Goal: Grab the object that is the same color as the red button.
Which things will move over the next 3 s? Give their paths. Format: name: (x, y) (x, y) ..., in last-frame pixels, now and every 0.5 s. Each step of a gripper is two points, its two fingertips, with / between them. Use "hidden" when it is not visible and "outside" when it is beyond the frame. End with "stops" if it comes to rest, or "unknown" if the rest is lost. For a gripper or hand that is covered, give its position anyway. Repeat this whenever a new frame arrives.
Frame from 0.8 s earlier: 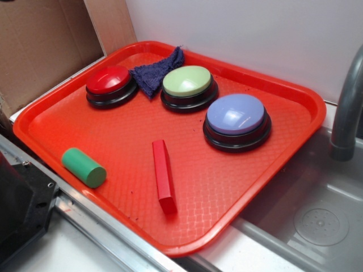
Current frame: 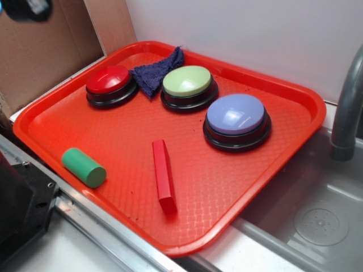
red rectangular block: (164, 177) (164, 177) (164, 177) (164, 177) (161, 175) (123, 114) (101, 78)
robot's right gripper: (3, 23)/(43, 23) (77, 107)/(129, 100) (130, 157)/(181, 150) (145, 176)/(192, 172) (156, 170)/(183, 168) (131, 106)/(155, 112) (100, 46)/(120, 53)

